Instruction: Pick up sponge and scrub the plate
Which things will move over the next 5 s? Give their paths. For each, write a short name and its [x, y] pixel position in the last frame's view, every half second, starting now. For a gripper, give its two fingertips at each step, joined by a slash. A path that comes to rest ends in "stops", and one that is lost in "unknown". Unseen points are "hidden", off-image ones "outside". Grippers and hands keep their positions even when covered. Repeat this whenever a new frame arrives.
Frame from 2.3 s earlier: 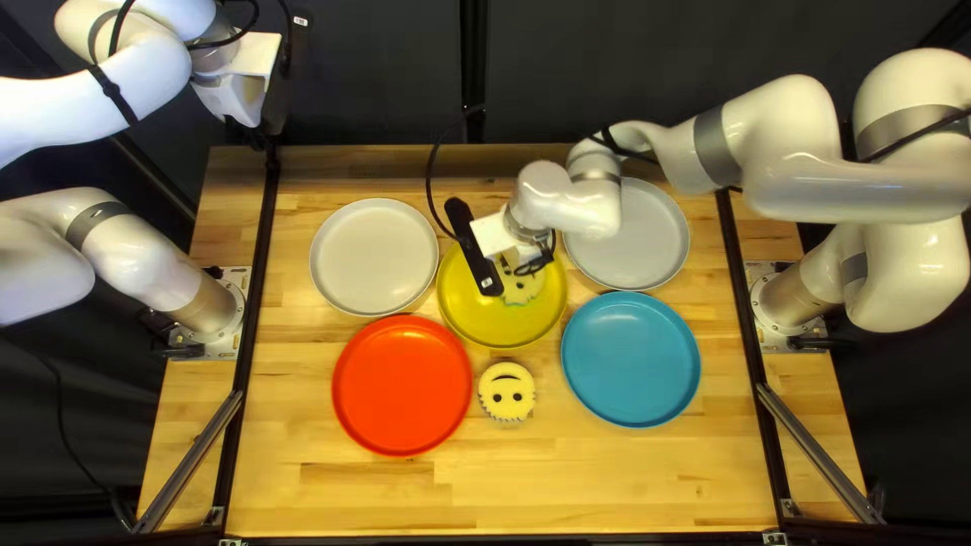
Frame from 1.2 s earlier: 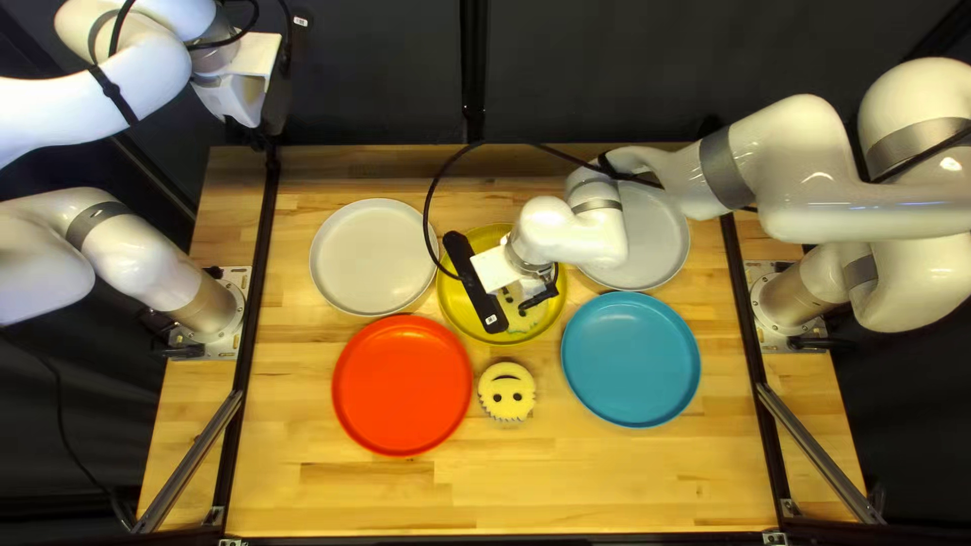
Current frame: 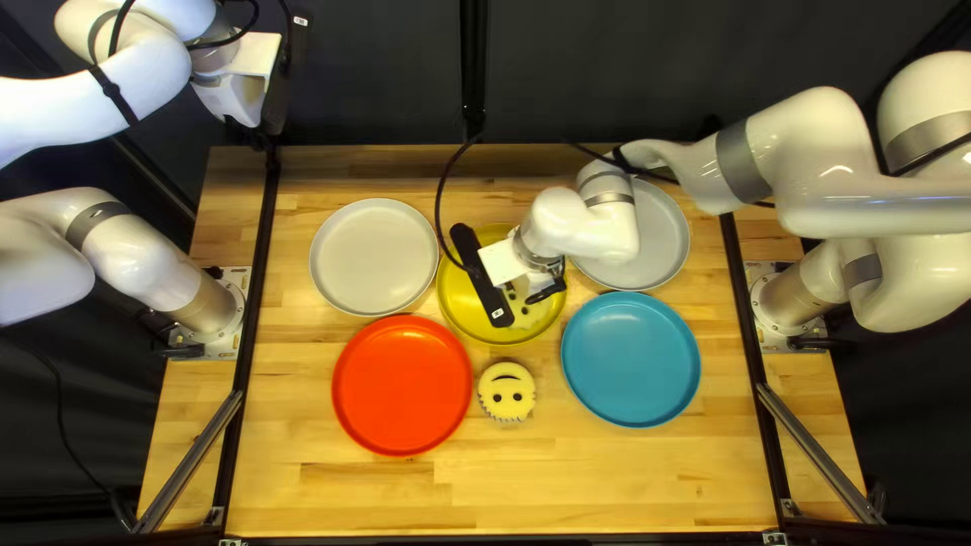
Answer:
yellow and green smiley sponge: [523, 305] [496, 272] [488, 285] [482, 296] [504, 283] [550, 284] [574, 282] [586, 300] [598, 326] [604, 340] [603, 359]
robot's right gripper: [517, 281]/[517, 281] [486, 246]/[486, 246] [491, 272]/[491, 272] [474, 272]/[474, 272] [492, 263]/[492, 263] [543, 253]/[543, 253] [572, 258]/[572, 258] [574, 259]/[574, 259] [592, 302]/[592, 302] [599, 316]/[599, 316] [597, 333]/[597, 333]

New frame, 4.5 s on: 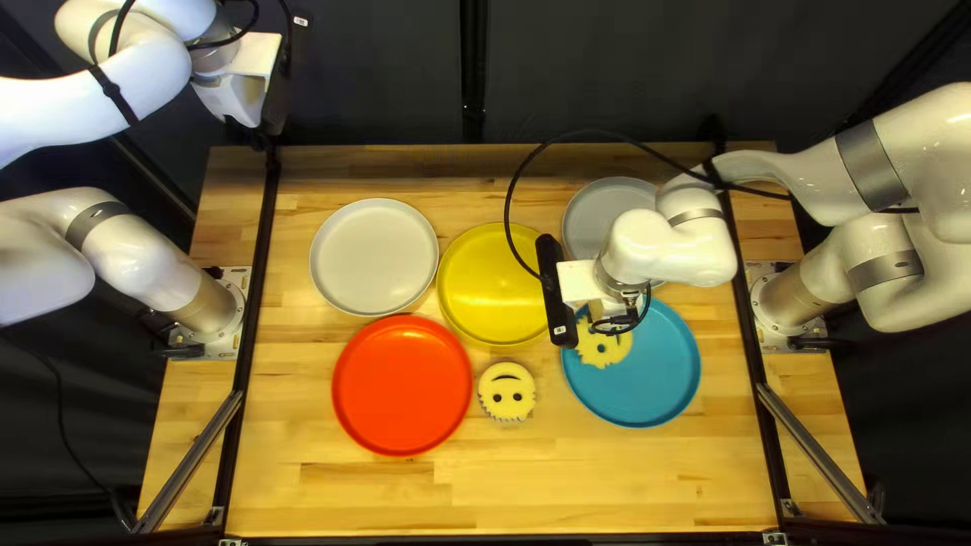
yellow and green smiley sponge: [604, 340] [603, 359] [599, 353] [621, 380] [622, 364] [624, 358] [638, 372] [655, 378] [655, 363] [655, 348] [634, 326]
robot's right gripper: [599, 316]/[599, 316] [597, 332]/[597, 332] [596, 330]/[596, 330] [612, 353]/[612, 353] [624, 352]/[624, 352] [607, 313]/[607, 313] [634, 357]/[634, 357] [640, 338]/[640, 338] [620, 314]/[620, 314] [650, 324]/[650, 324] [627, 305]/[627, 305]

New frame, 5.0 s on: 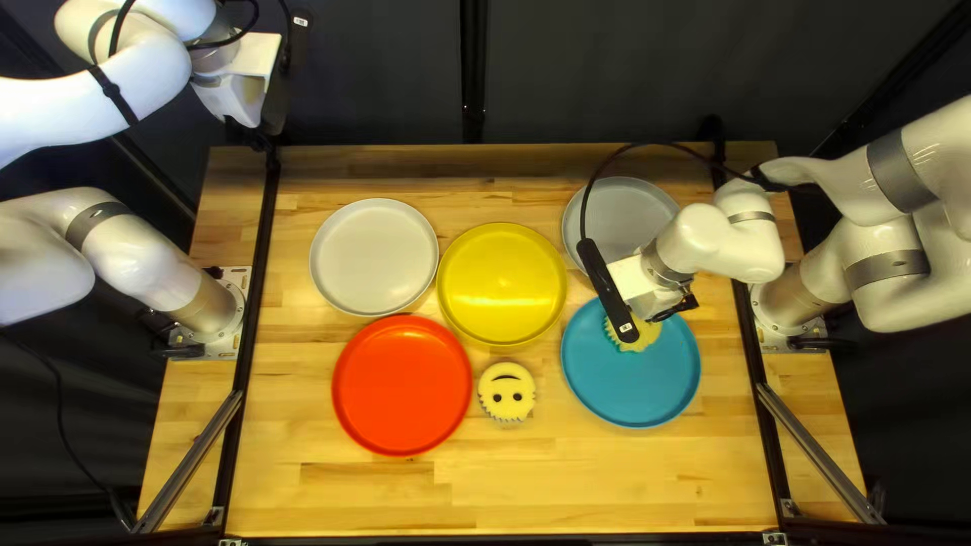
yellow and green smiley sponge: [633, 325] [655, 344] [645, 338] [631, 333] [647, 356] [639, 350] [625, 339] [654, 362] [649, 360] [608, 339] [608, 376]
robot's right gripper: [626, 304]/[626, 304] [649, 321]/[649, 321] [643, 320]/[643, 320] [619, 306]/[619, 306] [649, 340]/[649, 340] [629, 327]/[629, 327] [614, 317]/[614, 317] [644, 339]/[644, 339] [642, 337]/[642, 337] [598, 312]/[598, 312] [600, 351]/[600, 351]

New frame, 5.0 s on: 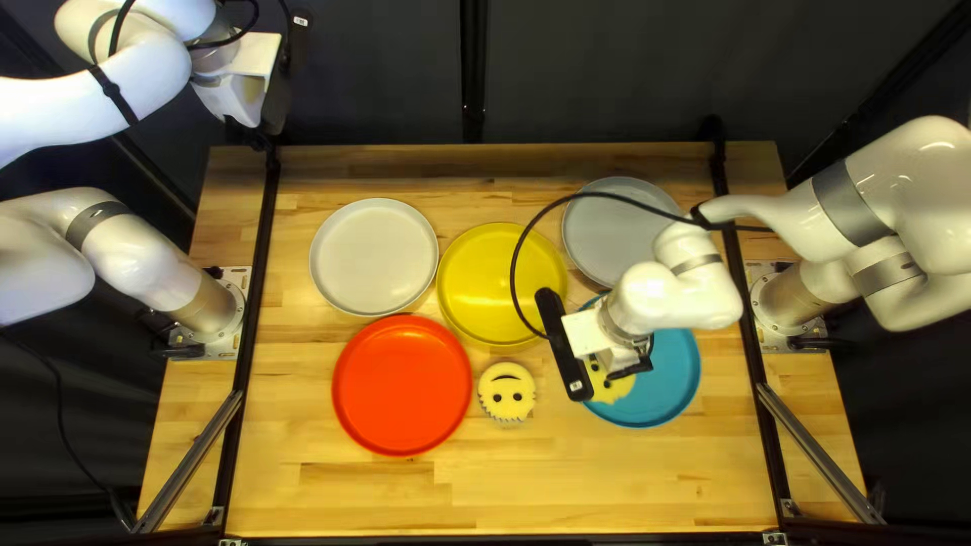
yellow and green smiley sponge: [608, 376] [614, 365] [619, 353] [622, 359] [621, 342] [628, 341] [639, 346] [643, 349] [652, 357] [640, 330] [660, 346]
robot's right gripper: [600, 351]/[600, 351] [600, 327]/[600, 327] [612, 329]/[612, 329] [615, 351]/[615, 351] [611, 306]/[611, 306] [634, 360]/[634, 360] [632, 325]/[632, 325] [626, 315]/[626, 315] [649, 347]/[649, 347] [627, 303]/[627, 303] [647, 326]/[647, 326]

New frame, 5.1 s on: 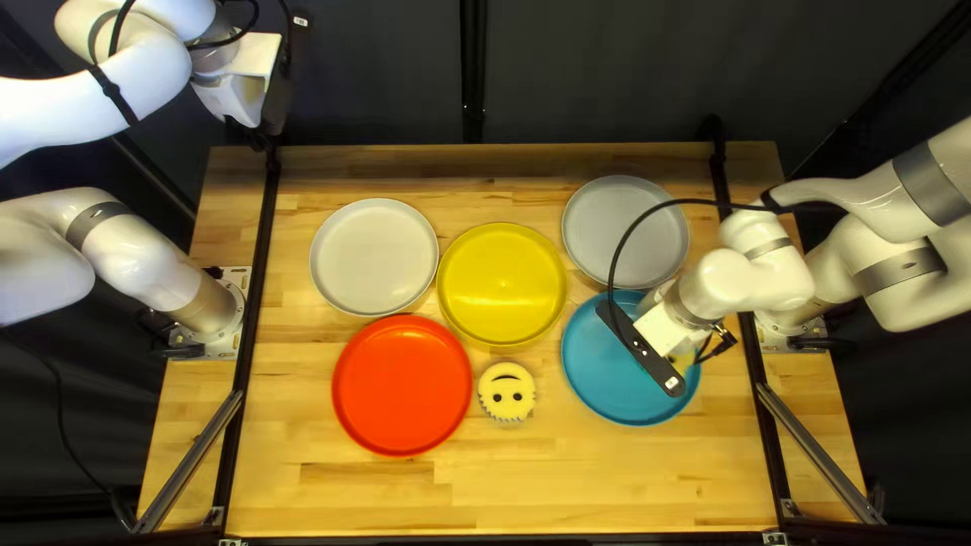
yellow and green smiley sponge: [668, 353] [657, 344] [643, 339] [657, 365] [636, 361] [641, 357] [637, 347] [628, 335] [646, 355] [656, 357] [659, 353]
robot's right gripper: [653, 334]/[653, 334] [645, 320]/[645, 320] [632, 316]/[632, 316] [648, 352]/[648, 352] [614, 324]/[614, 324] [624, 321]/[624, 321] [614, 360]/[614, 360] [617, 317]/[617, 317] [631, 333]/[631, 333] [646, 339]/[646, 339] [642, 310]/[642, 310]

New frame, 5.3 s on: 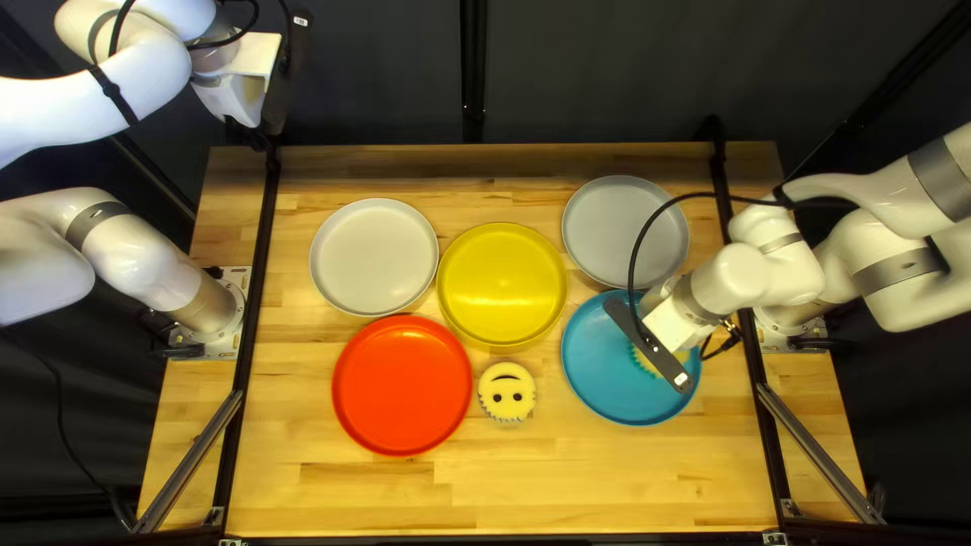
yellow and green smiley sponge: [660, 350] [633, 352] [620, 343] [633, 347] [651, 353] [656, 345] [642, 336] [643, 337] [643, 340] [630, 336] [618, 331]
robot's right gripper: [649, 330]/[649, 330] [617, 342]/[617, 342] [607, 308]/[607, 308] [627, 346]/[627, 346] [637, 328]/[637, 328] [645, 324]/[645, 324] [631, 318]/[631, 318] [625, 315]/[625, 315] [625, 331]/[625, 331] [598, 322]/[598, 322] [605, 321]/[605, 321]

